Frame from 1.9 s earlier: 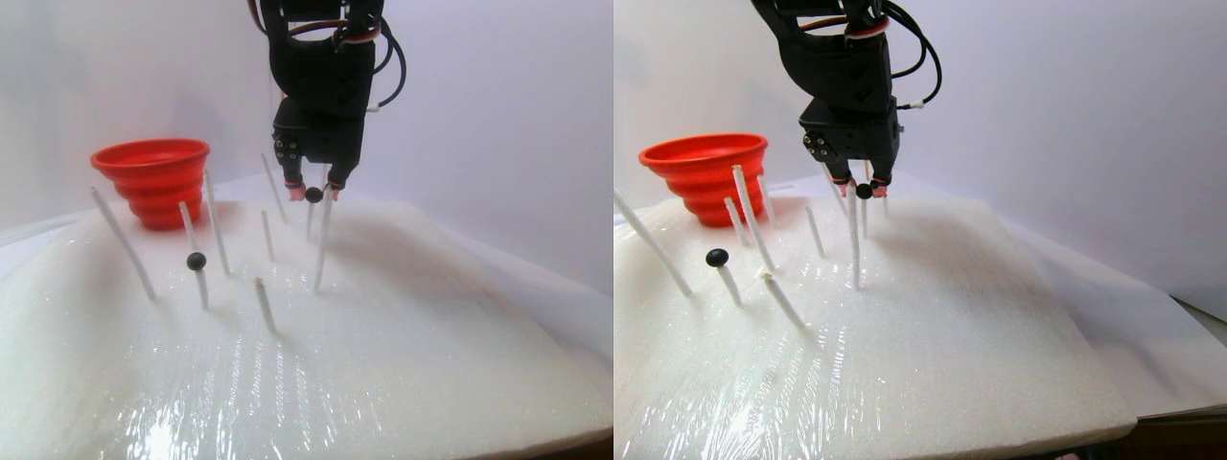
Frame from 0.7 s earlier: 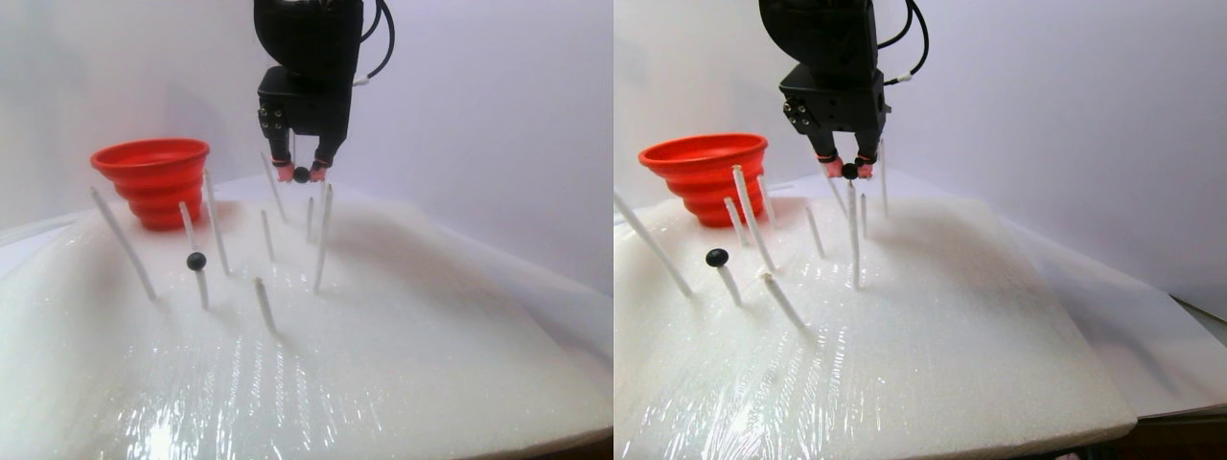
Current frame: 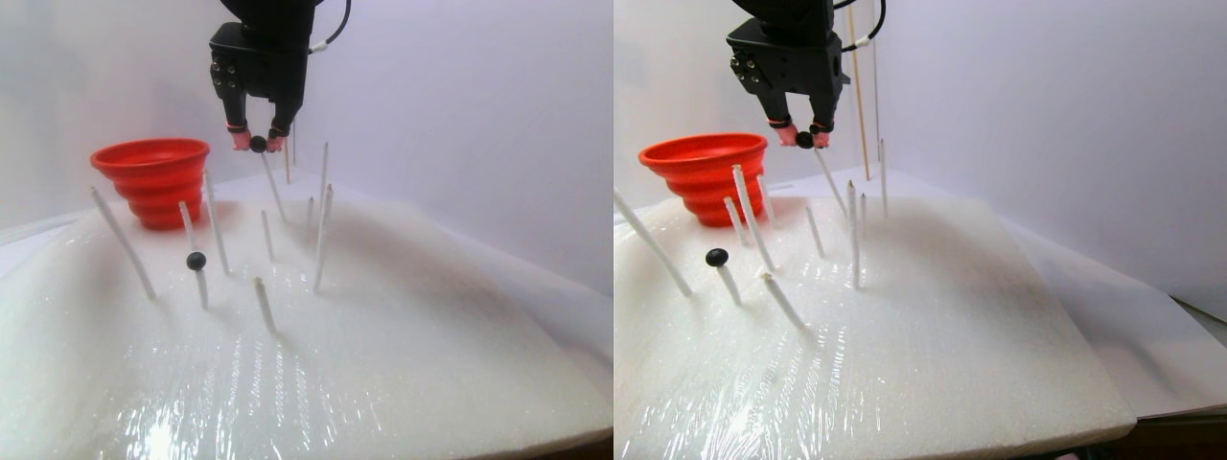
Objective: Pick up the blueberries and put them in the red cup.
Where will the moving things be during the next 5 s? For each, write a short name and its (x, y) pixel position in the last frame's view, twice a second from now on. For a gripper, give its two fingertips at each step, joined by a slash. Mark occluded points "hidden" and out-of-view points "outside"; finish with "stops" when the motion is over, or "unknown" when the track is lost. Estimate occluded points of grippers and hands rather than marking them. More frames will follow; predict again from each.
blueberry: (257, 144) (222, 138) (194, 126) (178, 130) (162, 133) hidden hidden hidden hidden hidden hidden
black gripper with pink fingertips: (245, 146)/(270, 146) (211, 140)/(236, 142) (180, 126)/(207, 130) (165, 130)/(191, 133) (151, 133)/(176, 136) (144, 131)/(174, 134) (140, 127)/(175, 132) (136, 123)/(176, 130) (136, 121)/(180, 126) (142, 123)/(188, 128) (142, 123)/(192, 126)

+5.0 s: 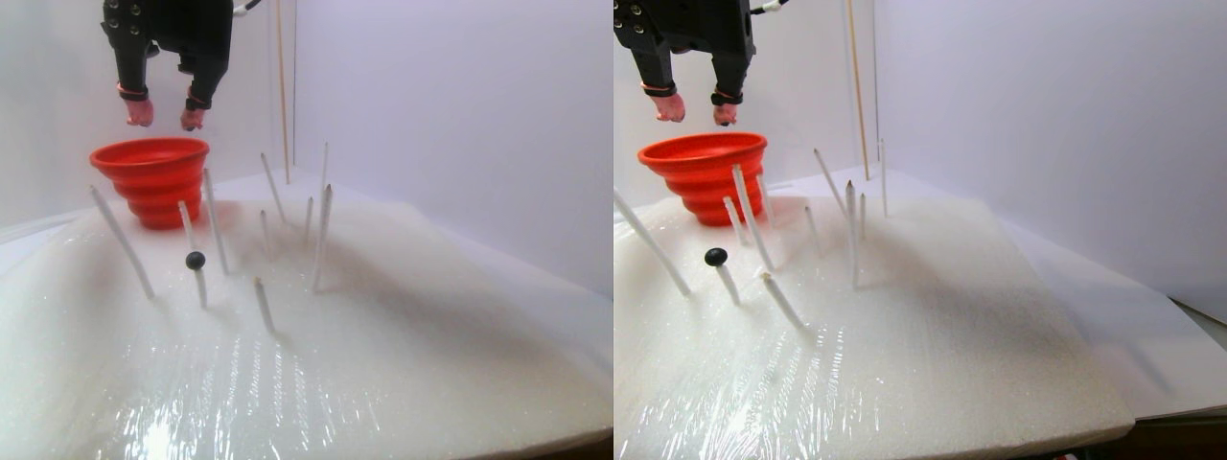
black gripper with pink fingertips: (142, 123)/(192, 126) (145, 124)/(196, 128) (147, 135)/(202, 137) (145, 146)/(208, 148) (142, 167)/(209, 168) (147, 204)/(217, 202) (146, 228)/(217, 222) (157, 251)/(220, 243) (167, 247)/(224, 240) (166, 256)/(221, 248) (166, 262)/(219, 255)

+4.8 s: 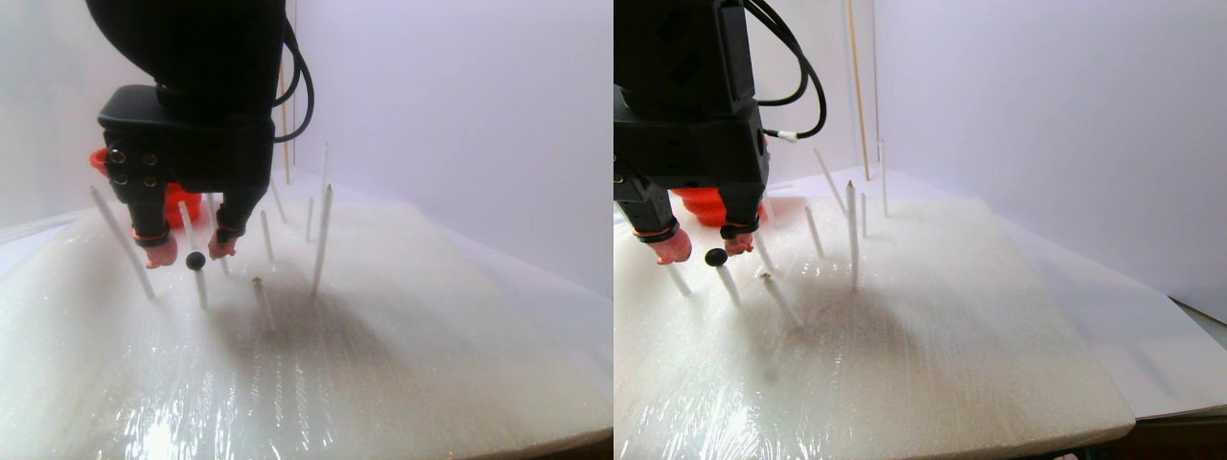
blueberry: (196, 261) (196, 261) (197, 260) (198, 259) (199, 259) (201, 245) (199, 228) (195, 212) (184, 199) (176, 178) (167, 155)
black gripper with pink fingertips: (165, 261)/(219, 253) (168, 265)/(220, 257) (173, 265)/(219, 259) (179, 264)/(217, 259) (184, 263)/(215, 259) (186, 249)/(216, 245) (183, 232)/(215, 228) (178, 216)/(211, 212) (167, 201)/(201, 199) (159, 179)/(192, 178) (151, 155)/(184, 155)

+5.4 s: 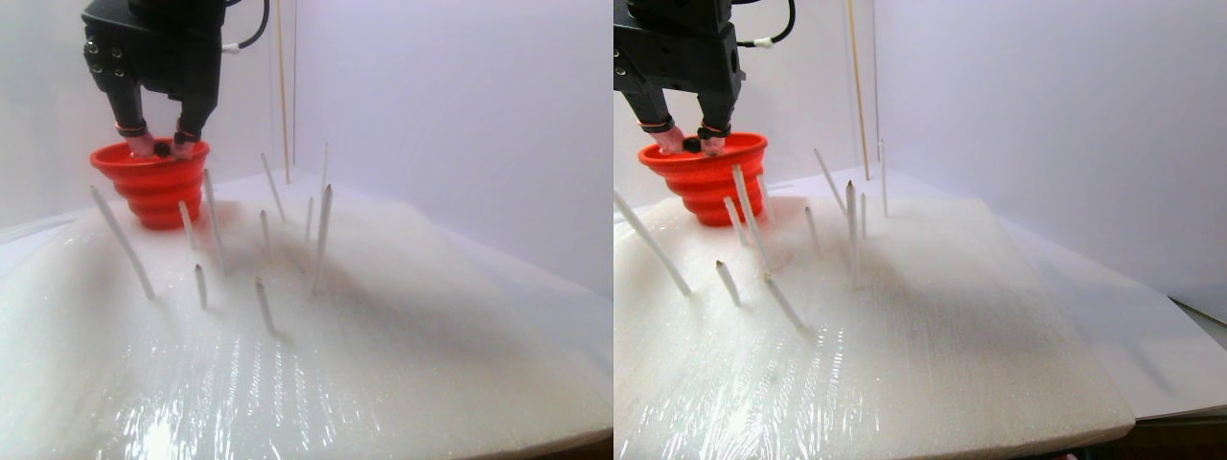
black gripper with pink fingertips: (146, 149)/(176, 149) (146, 142)/(174, 142) (142, 136)/(169, 136) (139, 133)/(166, 134) (129, 129)/(168, 134) (143, 122)/(184, 128) (165, 107)/(204, 114) (185, 86)/(224, 95) (200, 56)/(238, 69) (207, 34)/(245, 48) outside

